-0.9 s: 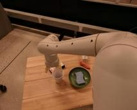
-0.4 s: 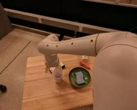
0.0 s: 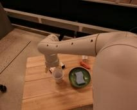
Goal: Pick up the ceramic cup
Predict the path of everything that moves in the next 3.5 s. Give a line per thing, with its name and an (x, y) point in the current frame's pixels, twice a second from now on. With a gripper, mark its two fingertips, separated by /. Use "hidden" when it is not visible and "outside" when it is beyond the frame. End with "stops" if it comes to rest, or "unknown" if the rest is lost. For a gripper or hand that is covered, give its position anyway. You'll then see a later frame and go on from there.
white cup: (58, 75) (58, 75) (58, 75) (58, 75) (58, 75) (58, 75) (55, 75) (53, 75)
robot's right gripper: (48, 73)/(61, 71) (48, 67)/(61, 65) (53, 68)/(66, 67) (57, 70)/(69, 68) (58, 73)/(70, 72) (56, 75)/(68, 74) (56, 75)/(62, 75) (56, 71)/(57, 71)

